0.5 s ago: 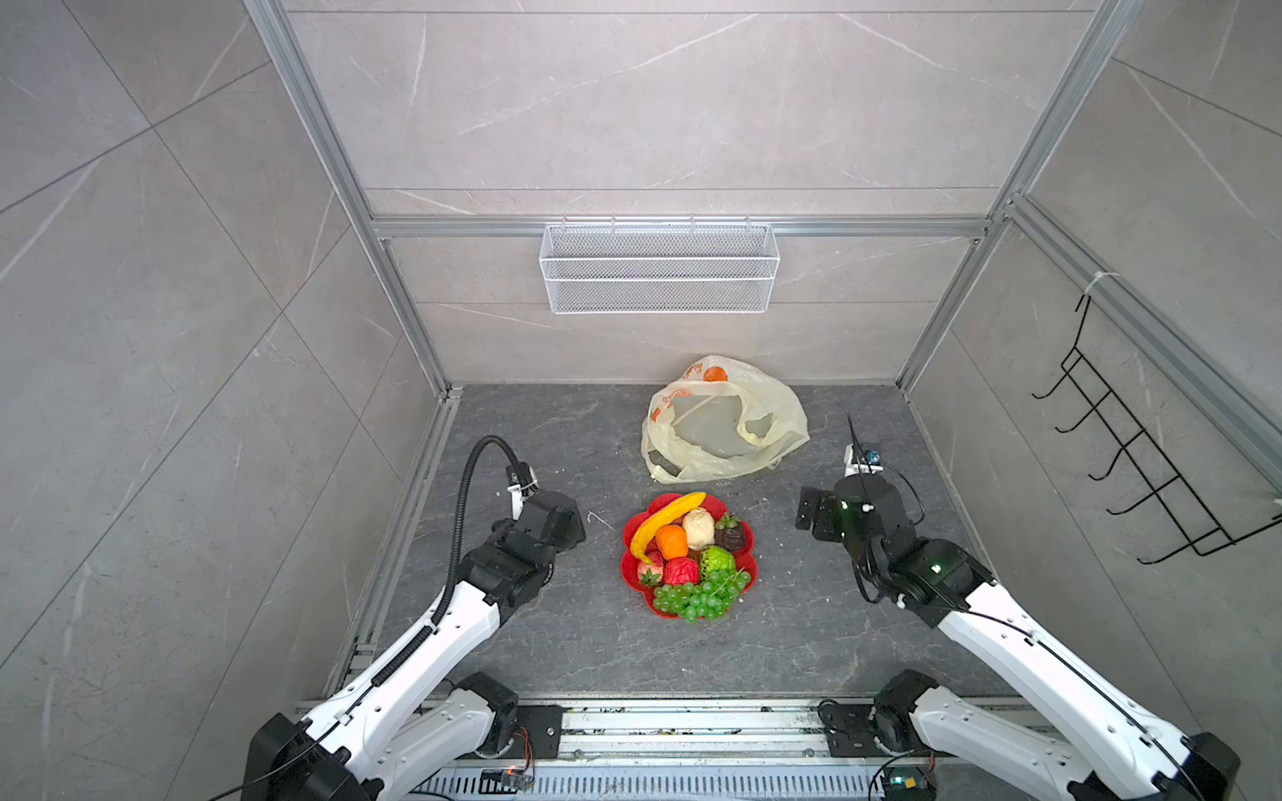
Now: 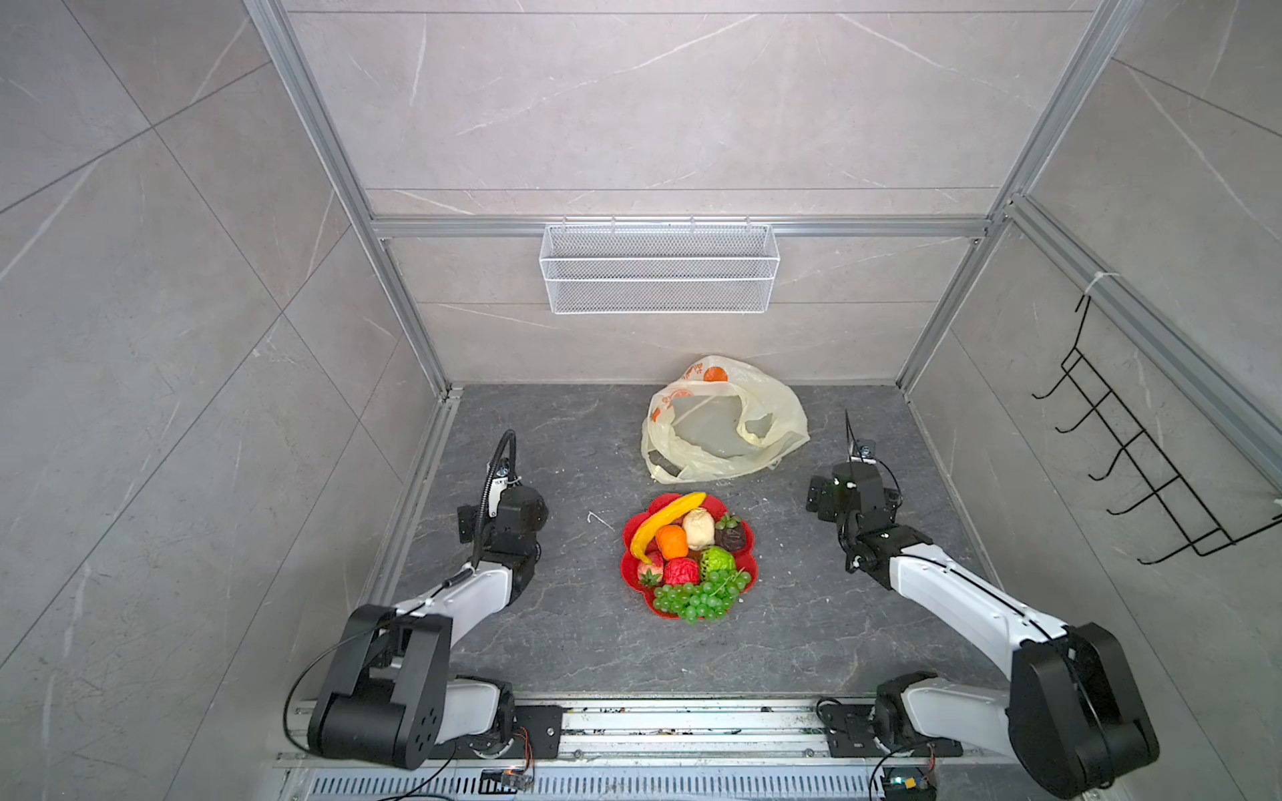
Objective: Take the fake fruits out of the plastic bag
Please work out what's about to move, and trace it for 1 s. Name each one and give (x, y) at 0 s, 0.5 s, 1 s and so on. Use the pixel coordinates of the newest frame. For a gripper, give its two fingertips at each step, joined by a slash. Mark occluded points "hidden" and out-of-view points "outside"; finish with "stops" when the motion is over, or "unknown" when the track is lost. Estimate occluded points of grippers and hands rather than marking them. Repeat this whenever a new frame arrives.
left gripper: (463, 533)/(465, 515) (531, 526)/(523, 508) (533, 525)/(525, 505)

